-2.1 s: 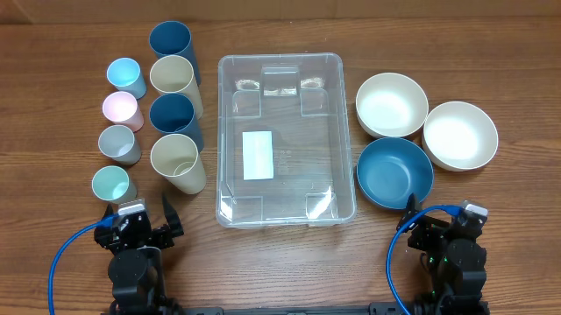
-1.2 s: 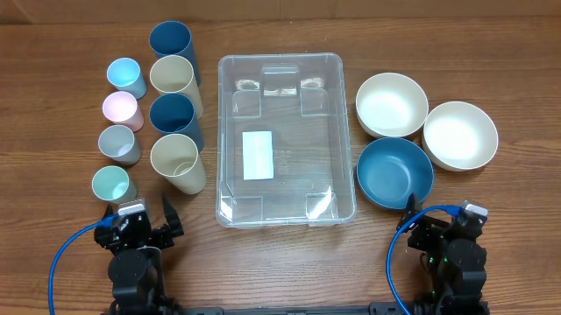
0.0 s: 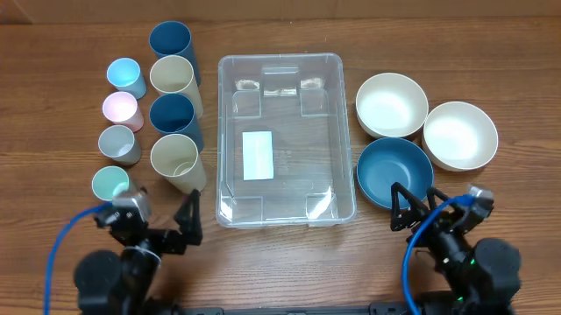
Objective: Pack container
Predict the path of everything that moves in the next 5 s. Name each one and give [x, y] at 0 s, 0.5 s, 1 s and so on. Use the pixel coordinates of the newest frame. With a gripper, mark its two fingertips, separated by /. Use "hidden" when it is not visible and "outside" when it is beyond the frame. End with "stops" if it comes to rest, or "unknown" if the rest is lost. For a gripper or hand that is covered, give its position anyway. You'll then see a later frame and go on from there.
cream bowl: [459, 136] [459, 136] [459, 136] [459, 136] [459, 136] [458, 135] [464, 121] [452, 89] [315, 90] [275, 101] [273, 112]
robot's left gripper: [145, 188]/[192, 188] [90, 134]/[150, 123] [81, 126]/[142, 114] [92, 125]/[149, 115] [104, 125]/[157, 116] [115, 128]/[164, 120] stops
robot's right gripper: [395, 184]/[428, 190] [426, 135]/[467, 159] [480, 137]/[509, 172] [484, 143]/[506, 174] [481, 149]/[489, 161] [476, 152]/[482, 161] [478, 158]/[478, 158] [494, 94]/[494, 94] [333, 94]/[333, 94] [309, 97]/[310, 97] [296, 103]/[316, 102]

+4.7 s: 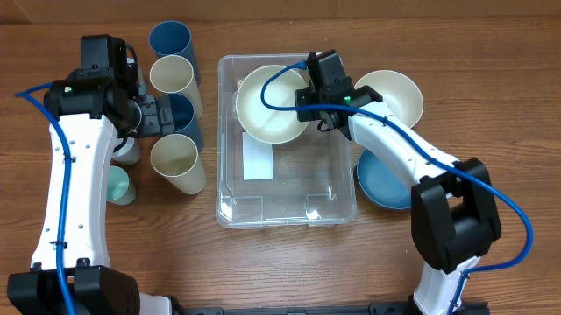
cream bowl: [273, 104] [272, 117] [272, 122] stops
cream bowl: [387, 103] [387, 103] [387, 103] [387, 103] [392, 101] [377, 70] [310, 84] [271, 115] stops
robot's right gripper: [308, 102]/[308, 102] [302, 88]/[327, 87] [417, 75]/[444, 85] [411, 108]/[428, 119] [416, 115]/[416, 116] [429, 77]/[429, 77] [323, 95]/[323, 95] [302, 105]/[309, 105] [318, 90]/[349, 91] [418, 122]/[448, 139] [415, 178]/[432, 196]

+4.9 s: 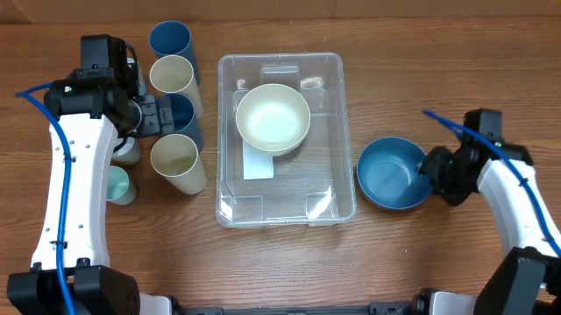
blue bowl: [394, 173] [407, 130] [380, 101] [280, 113] [270, 120] [270, 120] [270, 120] [272, 116] [273, 106] stops
robot's right gripper: [419, 172]/[438, 191] [420, 186]/[420, 186] [414, 101]/[414, 101] [308, 110]/[308, 110] [301, 121]/[318, 119] [291, 137]/[300, 135] [276, 161]/[276, 161] [267, 154]/[267, 154] [270, 152]/[286, 146] [360, 85]/[403, 87] [506, 97]/[546, 137]

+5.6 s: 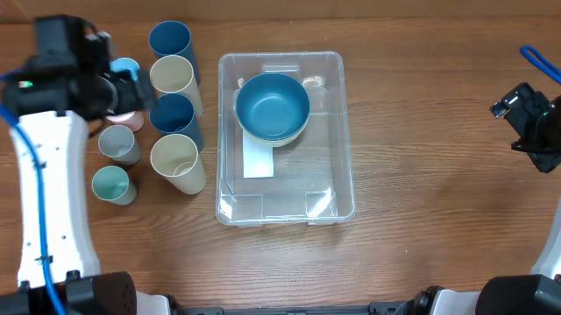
small light blue cup: [126, 78] [126, 78] [126, 78] [126, 78] [126, 78] [127, 77] [130, 73] [120, 51] [131, 25] [210, 60] [301, 119]
robot's left gripper: [101, 105]/[150, 90] [58, 87]/[100, 66] [77, 83]/[112, 65] [97, 84]/[119, 72] [110, 83]/[127, 73] [113, 77]/[120, 73] [116, 75]/[116, 75] [112, 72]/[112, 72] [107, 16]/[107, 16] [224, 69]/[224, 69] [304, 113]/[304, 113]

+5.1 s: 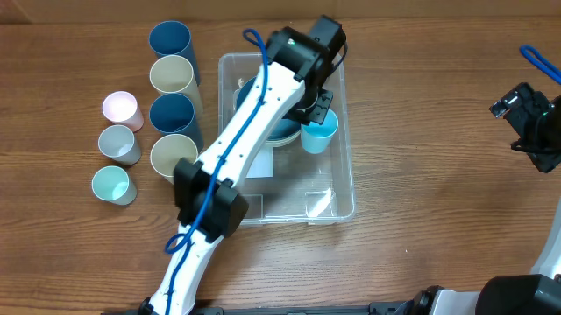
small light blue cup: [319, 130] [320, 133] [318, 143] stops
small pink cup: [123, 111] [123, 111] [123, 111] [123, 111] [123, 111] [123, 111] [123, 111] [126, 109] [125, 106] [161, 97] [241, 94]
robot's left gripper: [304, 119]/[304, 119] [305, 121]/[306, 122] [303, 121]/[307, 122] [235, 83]/[262, 88] [79, 99]/[111, 86] [81, 124]/[104, 109] [95, 122]/[116, 109] [112, 112]/[119, 109] [114, 114]/[114, 114] [73, 69]/[73, 69] [230, 89]/[230, 89]

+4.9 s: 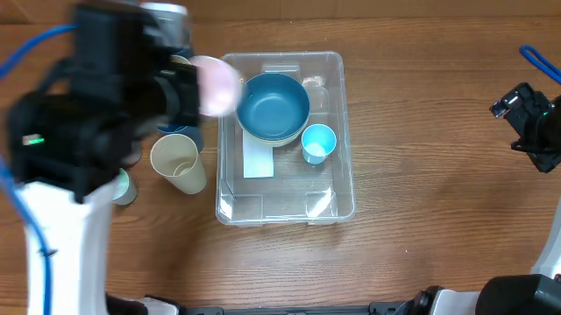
small pink cup: [211, 86] [313, 122] [324, 136] [321, 138] stops
small grey cup: [119, 144] [119, 144] [119, 144] [119, 144] [119, 144] [119, 144] [119, 144] [119, 144] [119, 143] [116, 127] [106, 73]
robot's left gripper: [193, 82]/[193, 82] [298, 113]/[298, 113] [309, 125]/[309, 125] [299, 119]/[313, 126] [214, 87]/[243, 94] [45, 160]/[81, 142] [81, 154]/[103, 137] [93, 156]/[113, 142] [102, 151]/[110, 147] [97, 139]/[97, 139] [137, 81]/[137, 81]

